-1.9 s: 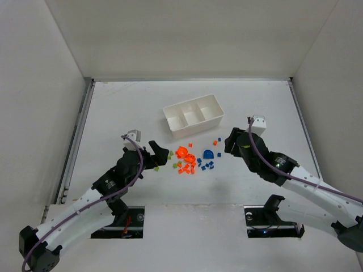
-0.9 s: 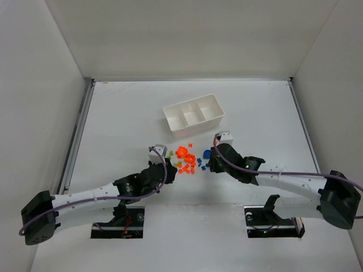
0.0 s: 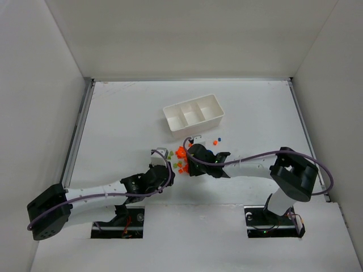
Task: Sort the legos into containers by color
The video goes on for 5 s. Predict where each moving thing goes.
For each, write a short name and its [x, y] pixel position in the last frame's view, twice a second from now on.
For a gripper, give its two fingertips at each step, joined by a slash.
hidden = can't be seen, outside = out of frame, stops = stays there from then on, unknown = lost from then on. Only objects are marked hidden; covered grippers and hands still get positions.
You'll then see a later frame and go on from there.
small orange lego: [180, 171] [180, 171] [181, 171] hidden hidden hidden hidden hidden hidden [214, 116] hidden
robot's left gripper: [169, 173]/[174, 173] [172, 173]/[178, 174] [174, 174]/[179, 175] [175, 172]/[182, 174] [177, 169]/[184, 171] [178, 169]/[184, 171] [178, 168]/[182, 170] [184, 142]/[189, 143] [191, 119]/[195, 119] [204, 107]/[208, 107] [203, 105]/[212, 105]
robot's right gripper: [189, 170]/[194, 169] [194, 167]/[194, 167] [208, 120]/[208, 120] [207, 106]/[212, 106] [205, 117]/[211, 117] [210, 129]/[216, 130] [215, 137]/[222, 137] [214, 142]/[220, 142] [216, 141]/[217, 142] [223, 137]/[225, 137] [221, 133]/[223, 133]

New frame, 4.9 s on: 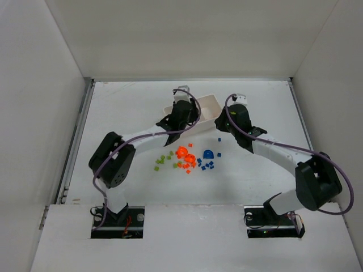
robot's left gripper: [190, 111]/[197, 110] [174, 146]/[181, 146] [179, 167]/[184, 167] [174, 168]/[180, 167] [174, 163]/[182, 162] [175, 167]/[181, 166] [178, 163]/[184, 162] [179, 163]/[182, 162] [174, 158]/[177, 158] [184, 115]/[186, 114] [205, 104]/[209, 103]
robot's right gripper: [216, 120]/[218, 120] [210, 106]/[213, 107] [210, 106]/[215, 107] [207, 121]/[211, 121] [204, 124]/[209, 124] [204, 127]/[208, 127] [201, 128]/[206, 128] [204, 132]/[209, 132] [200, 150]/[203, 150] [199, 168]/[204, 168] [201, 169]/[206, 169]

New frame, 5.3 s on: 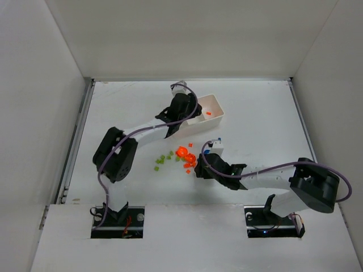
small orange lego: [193, 164] hidden hidden hidden hidden hidden hidden [212, 113] stops
small orange lego: [186, 165] [186, 165] [186, 165] [186, 165] hidden hidden hidden hidden hidden hidden [210, 117]
robot's left gripper: [193, 109]/[200, 107] [171, 133]/[178, 131] [171, 161]/[179, 161] [173, 169]/[182, 169] [180, 166]/[189, 167] [180, 166]/[189, 165] [182, 164]/[189, 163] [183, 164]/[188, 163] [182, 150]/[186, 150] [200, 107]/[204, 106] [206, 107]/[214, 106]
robot's right gripper: [195, 169]/[202, 169] [189, 166]/[197, 166] [192, 165]/[197, 165] [196, 162]/[198, 162] [212, 129]/[214, 130] [211, 105]/[214, 106] [209, 107]/[216, 109] [209, 116]/[216, 118] [209, 141]/[215, 141] [213, 153]/[218, 153] [208, 161]/[214, 162]

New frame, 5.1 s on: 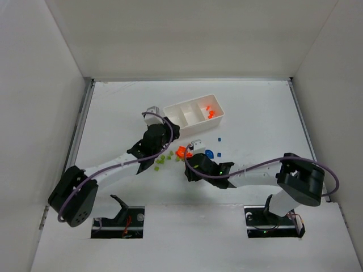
robot's left gripper: [169, 130]/[177, 128] [153, 138]/[161, 135] [154, 139]/[162, 136] [152, 141]/[159, 138] [149, 141]/[156, 138] [147, 141]/[154, 138] [145, 140]/[152, 137] [153, 145]/[160, 143] [178, 159]/[185, 159] [183, 163]/[191, 164] [187, 163]/[195, 164]
robot's right gripper: [186, 172]/[191, 170] [183, 172]/[189, 170] [185, 173]/[192, 170] [184, 170]/[188, 168] [185, 171]/[189, 169] [185, 172]/[189, 170] [187, 173]/[189, 172] [191, 169]/[192, 168] [207, 120]/[208, 120] [209, 106]/[215, 106] [209, 110]/[215, 109]

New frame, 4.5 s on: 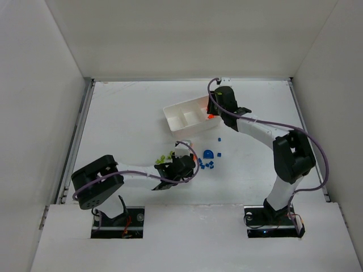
orange arch lego: [190, 159] hidden hidden [190, 159] [190, 159] [190, 159] [190, 157] [190, 155] [189, 153] [189, 152] [196, 136]
robot's left gripper: [185, 165]/[193, 166] [188, 162]/[195, 163] [189, 160]/[192, 161] [204, 110]/[208, 110] [204, 112]/[213, 111] [178, 135]/[185, 134] [171, 148]/[178, 147] [171, 152]/[178, 151] [172, 151]/[179, 150] stops
robot's right gripper: [209, 106]/[215, 106] [212, 115]/[218, 115] [222, 126]/[228, 127] [224, 144]/[230, 145] [215, 152]/[220, 152] [192, 161]/[201, 159] [191, 156]/[197, 155] [192, 154]/[196, 153] [192, 150]/[194, 150] [193, 147]/[194, 147] [203, 128]/[203, 128]

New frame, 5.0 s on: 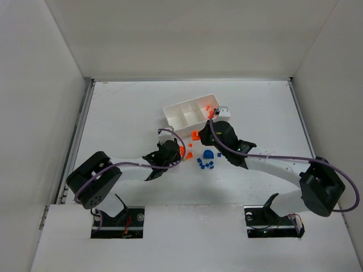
orange arch lego: [196, 135] [210, 105] [209, 117] stops
large round orange lego: [180, 151] [180, 151] [182, 149] [187, 136] [191, 124] [206, 109] [210, 111] stops
robot's left gripper: [174, 150]/[179, 150] [173, 150]/[178, 150] [175, 150]/[178, 149] [176, 145]/[179, 145] [183, 126]/[185, 125] [206, 104]/[208, 104] [205, 106]/[211, 105] [182, 123]/[187, 122] [177, 142]/[182, 142] [177, 152]/[182, 152] [176, 155]/[181, 154]
robot's right gripper: [200, 132]/[200, 132] [215, 102]/[215, 102] [212, 104]/[216, 104] [214, 117]/[218, 117] [220, 135]/[224, 135] [219, 144]/[223, 145] [214, 150]/[218, 150] [192, 156]/[199, 155] [188, 155]/[194, 154] stops

